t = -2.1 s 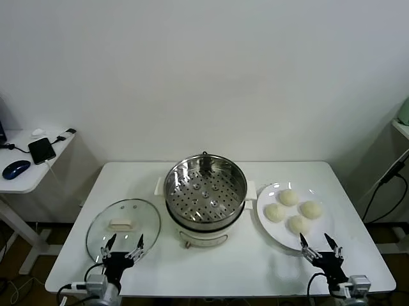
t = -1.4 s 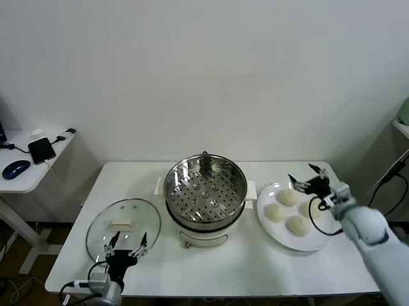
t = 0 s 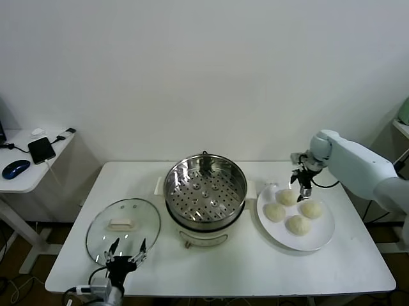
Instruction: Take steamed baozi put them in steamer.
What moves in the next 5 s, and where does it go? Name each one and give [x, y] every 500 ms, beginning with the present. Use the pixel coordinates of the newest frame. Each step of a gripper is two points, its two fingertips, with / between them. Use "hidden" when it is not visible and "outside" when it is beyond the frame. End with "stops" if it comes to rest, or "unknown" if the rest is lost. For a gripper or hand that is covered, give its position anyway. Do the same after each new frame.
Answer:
white baozi: [288, 198] [288, 198] [261, 182] [232, 165] [214, 167] [208, 175] [204, 177] stops
robot's right gripper: [291, 186]/[296, 205] [289, 190]/[292, 205] [281, 169]/[285, 183] [220, 146]/[234, 159] [204, 171]/[223, 176] [198, 173]/[216, 178] [196, 168]/[217, 175] [254, 147]/[272, 164] [280, 183]/[289, 204] [279, 197]/[284, 217] [276, 203]/[279, 222]

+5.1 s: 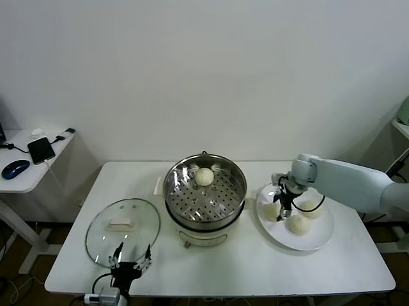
white baozi: [273, 212] [274, 206] [235, 181] [200, 168] [187, 187] [184, 191] stops
robot's right gripper: [275, 204]/[277, 221] [273, 191]/[277, 207] [242, 144]/[245, 162] [195, 170]/[198, 189] [187, 182]/[188, 200] [185, 178]/[187, 199] [244, 155]/[251, 177] [302, 194]/[310, 217] [306, 211]/[312, 233] [297, 214]/[302, 236] [296, 215]/[300, 233]

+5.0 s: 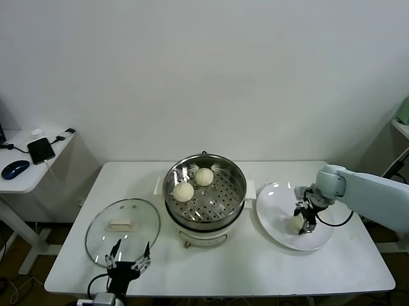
white baozi: [297, 224] [278, 185] [234, 176] [210, 190] [207, 199] [204, 208] [203, 211] stops
white baozi: hidden [311, 209] [311, 209] [311, 209] [311, 209] [311, 209] [311, 209] [311, 209] [311, 209] [310, 208] [295, 192]
robot's right gripper: [296, 215]/[300, 233] [273, 173]/[282, 189] [208, 171]/[228, 181] [196, 207]/[217, 208] [190, 213]/[215, 214] [209, 174]/[235, 183] [297, 162]/[312, 182] [316, 192]/[325, 213] [313, 197]/[319, 217] [310, 201]/[315, 218] [301, 184]/[306, 199]

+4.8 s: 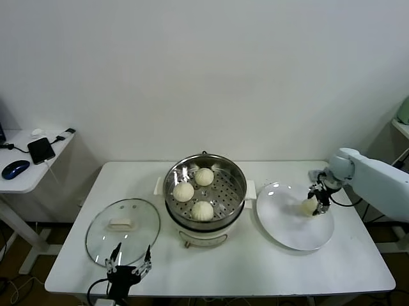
white baozi: [311, 207] [273, 169] [240, 176] [223, 191] [225, 194] stops
robot's left gripper: [121, 243]/[149, 245] [123, 239]/[151, 242] [120, 239]/[149, 241] [121, 238]/[149, 240] [119, 238]/[148, 240] [120, 235]/[148, 236] [110, 222]/[140, 224] [98, 211]/[130, 215] [90, 213]/[120, 219] [100, 217]/[115, 229] [109, 216]/[118, 229]
robot's right gripper: [310, 198]/[314, 213] [270, 157]/[275, 173] [226, 169]/[231, 185] [224, 185]/[229, 201] [220, 182]/[227, 203] [211, 141]/[210, 163] [266, 111]/[250, 126] [313, 148]/[291, 155] [314, 200]/[292, 204] [308, 217]/[286, 220] [309, 222]/[286, 224]

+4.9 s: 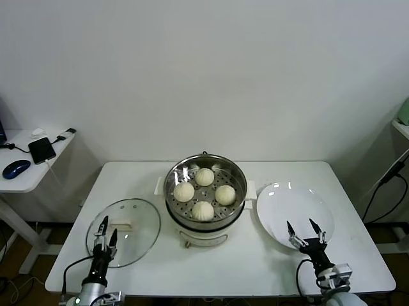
glass lid with white handle: [123, 233] [123, 233] [123, 233] [119, 232] [104, 217] [121, 193] [165, 181] [204, 183] [207, 187] stops
robot's left gripper: [108, 216]/[117, 229] [112, 213]/[119, 225] [114, 211]/[119, 221] [115, 214]/[116, 217] [98, 203]/[99, 204] [99, 169]/[101, 170] [155, 160]/[156, 161] [197, 160]/[198, 161] [201, 165]/[201, 166] [199, 167]/[199, 168] [198, 165]/[200, 173]
robot's right gripper: [309, 221]/[286, 223] [308, 222]/[285, 224] [309, 222]/[286, 224] [310, 220]/[287, 222] [312, 217]/[288, 219] [312, 218]/[288, 220] [310, 223]/[287, 226] [316, 227]/[293, 229] [318, 227]/[295, 228] [317, 227]/[293, 228] [315, 226]/[291, 228]

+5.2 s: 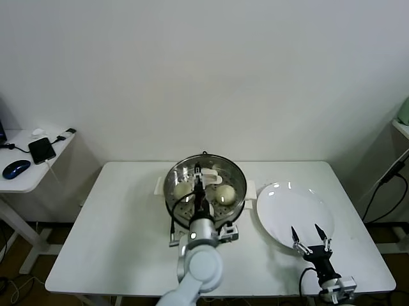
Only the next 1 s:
robot's left gripper: [197, 163]/[200, 176] [162, 159]/[180, 175] [116, 189]/[143, 195]

